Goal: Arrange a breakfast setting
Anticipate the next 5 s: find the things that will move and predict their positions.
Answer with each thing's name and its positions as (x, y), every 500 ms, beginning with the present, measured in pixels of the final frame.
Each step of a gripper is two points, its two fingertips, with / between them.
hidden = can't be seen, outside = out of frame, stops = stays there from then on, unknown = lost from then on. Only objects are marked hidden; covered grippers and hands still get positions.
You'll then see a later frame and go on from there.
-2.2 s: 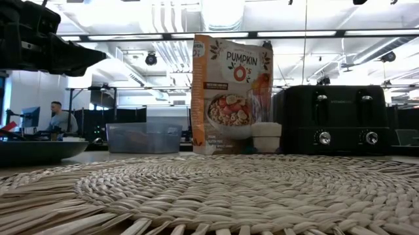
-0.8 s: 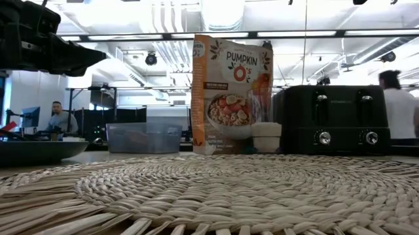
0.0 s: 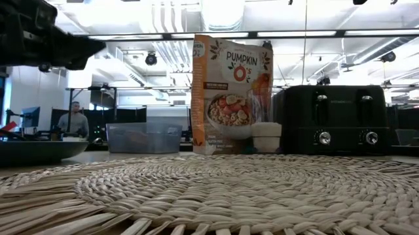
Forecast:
robot's left gripper: (105, 44)/(102, 43) (105, 29)/(104, 28) (106, 31)/(105, 30) (106, 19)/(105, 17) (124, 44)/(125, 42) (130, 62)/(131, 62) (126, 84)/(127, 84) (119, 106)/(120, 105) (139, 116)/(138, 115) (162, 125)/(160, 124) (196, 140)/(193, 141)

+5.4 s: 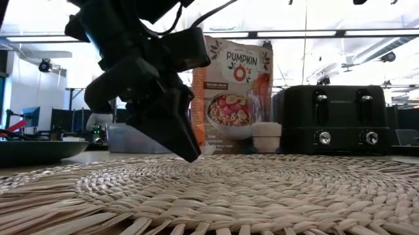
round woven placemat: (216, 195) (216, 193) (222, 183) (209, 176) (192, 175) stops
dark teal plate: (23, 153) (23, 153) (23, 153) (23, 153) (23, 153) (23, 153) (24, 152) (25, 152) (24, 153) (24, 153) (32, 152)
robot's left gripper: (197, 155)/(193, 158) (195, 165)/(192, 168) (195, 166)/(193, 169) (184, 161)/(183, 164) (166, 117)/(163, 116) (64, 122)/(58, 123) (30, 147)/(23, 153) (30, 145)/(22, 150) (12, 128)/(1, 128) (11, 151)/outside (8, 158)/(7, 159)

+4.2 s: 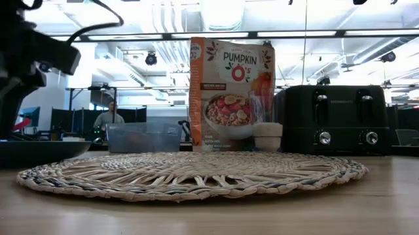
round woven placemat: (192, 175) (192, 175) (192, 175) (237, 180) (237, 180) (237, 180) (237, 180) (237, 180) (237, 180) (237, 180) (233, 179)
dark teal plate: (24, 153) (24, 153) (38, 151) (92, 121) (145, 120) (157, 125) (147, 141) (143, 150) stops
robot's left gripper: (0, 141)/outside (14, 155)/(2, 163) (10, 154)/(10, 155) (57, 116)/(57, 116) (104, 95)/(104, 95) (95, 123)/(95, 123) (79, 121)/(65, 121) (179, 35)/(168, 33) (267, 68)/(264, 67) (292, 123)/(290, 126) (284, 163)/(282, 168)

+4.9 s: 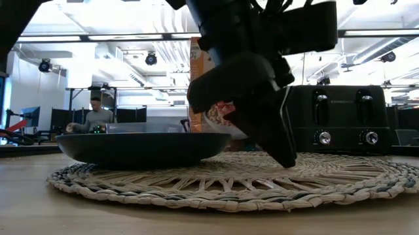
round woven placemat: (237, 180) (216, 177) (195, 174) (182, 173) stops
dark teal plate: (143, 150) (132, 150) (121, 149) (114, 149) stops
robot's left gripper: (290, 158)/(288, 163) (245, 172)/(241, 176) (224, 155)/(219, 158) (167, 63)/(162, 61) (140, 11)/(136, 5) (120, 11)/(116, 5) (130, 17)/(125, 12) (125, 18)/(119, 13) (113, 3)/outside outside outside
robot's right gripper: outside outside outside outside outside outside (293, 4)/(293, 5) (303, 41)/(303, 42) (329, 61)/(333, 67) outside outside

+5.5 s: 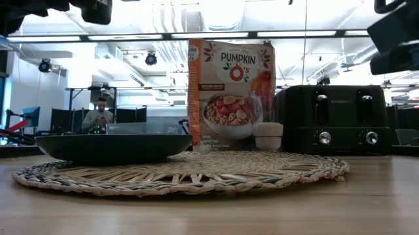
blue-patterned white paper bowl: hidden hidden hidden hidden hidden hidden (416, 101) (335, 98) (280, 128) (267, 136) (264, 136)
robot's right gripper: outside outside outside outside outside outside outside (324, 92)/(325, 93) (295, 118)/(296, 119) (282, 122)/(283, 122) (280, 121)/(284, 122)

